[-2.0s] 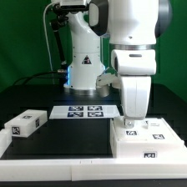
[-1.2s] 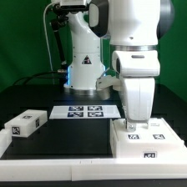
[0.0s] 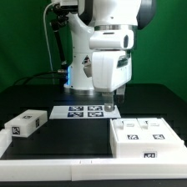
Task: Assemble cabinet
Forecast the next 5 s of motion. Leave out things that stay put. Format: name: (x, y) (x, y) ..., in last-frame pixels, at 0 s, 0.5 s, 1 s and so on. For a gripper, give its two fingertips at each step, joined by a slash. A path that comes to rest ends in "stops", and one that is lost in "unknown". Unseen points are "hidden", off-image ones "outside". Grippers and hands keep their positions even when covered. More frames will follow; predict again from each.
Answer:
gripper: (110, 110)/(119, 102) (108, 110)/(120, 102) (106, 110)/(132, 105) (107, 110)/(139, 106) (111, 117)/(145, 115) (116, 127)/(150, 124) (116, 129)/(149, 126) (113, 137)/(146, 133) (115, 137)/(148, 133) (127, 136)/(143, 134) (134, 135)/(135, 135)

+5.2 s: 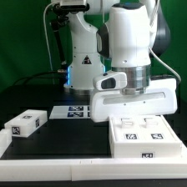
white cabinet door: (129, 129) (127, 124) (126, 121) (127, 121) (128, 120) (129, 120) (131, 131) (131, 134) stops
white cabinet body: (143, 138) (142, 131) (141, 127) (141, 124) (142, 123) (142, 123) (145, 126) stops
gripper: (134, 135)/(134, 135) (131, 117)/(132, 117) (132, 100)/(132, 100) (132, 101)/(132, 101) (135, 92)/(135, 92) (135, 92)/(135, 92) (137, 84)/(137, 84) (139, 85)/(145, 84) (120, 90)/(146, 87) (70, 100)/(104, 97) (41, 106)/(75, 103)

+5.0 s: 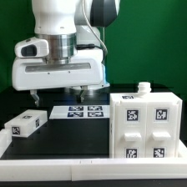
white cabinet top block: (26, 123) (26, 123) (26, 123) (26, 123) (26, 123) (26, 123) (26, 123) (30, 123) (54, 105) (75, 89) (83, 82)
gripper: (41, 106)/(75, 103) (42, 106)/(76, 103) (4, 106)/(37, 106) (0, 107)/(33, 108) (4, 109)/(35, 110) (6, 114)/(37, 116) (10, 122)/(40, 125) (17, 123)/(38, 125) (38, 113)/(61, 113) (59, 94)/(82, 93) (67, 88)/(91, 86)

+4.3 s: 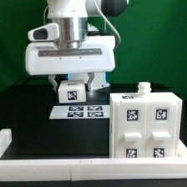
white cabinet top block: (72, 91) (80, 85) (88, 78) (96, 72) (110, 64) (124, 64) (133, 69) (139, 76) (146, 81) (152, 86) (152, 86)
gripper: (57, 95)/(80, 94) (59, 94)/(82, 93) (81, 76)/(106, 74) (82, 72)/(107, 70) (99, 64)/(126, 61) (100, 67)/(128, 64) (119, 75)/(148, 73) (120, 78)/(149, 75) (133, 82)/(162, 80) (131, 88)/(160, 85) (132, 87)/(161, 85)

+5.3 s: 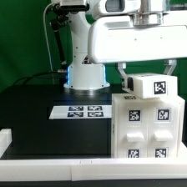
white cabinet top block: (151, 86) (148, 86) stops
gripper: (131, 87)/(161, 85) (135, 86)/(166, 85) (138, 89)/(163, 90) (141, 88)/(156, 91) (138, 80)/(162, 82) (139, 70)/(165, 69) (134, 70)/(178, 66) (131, 71)/(177, 66) (134, 72)/(166, 69) (138, 71)/(154, 70) (152, 73)/(143, 72)

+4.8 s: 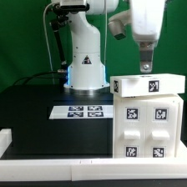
white cabinet door: (131, 133) (131, 133) (131, 132) (130, 132) (128, 132) (128, 131) (128, 131) (128, 131) (127, 130) stops
white cabinet body: (147, 127) (147, 127) (147, 126) (145, 126) (144, 126) (144, 125) (144, 125) (144, 125) (143, 125) stops
white cabinet top block: (148, 85) (148, 85) (147, 85) (147, 85) (146, 86) (148, 85) (146, 85) (143, 86) (144, 85) (145, 86) (145, 86)
gripper: (146, 72)/(147, 71) (155, 78)/(139, 76) (152, 83)/(138, 80) (146, 82)/(142, 80) (135, 82)/(149, 81) (132, 80)/(156, 82) (130, 81)/(160, 82) (131, 81)/(160, 82) (135, 81)/(157, 83) (141, 81)/(150, 84) (142, 77)/(152, 80)

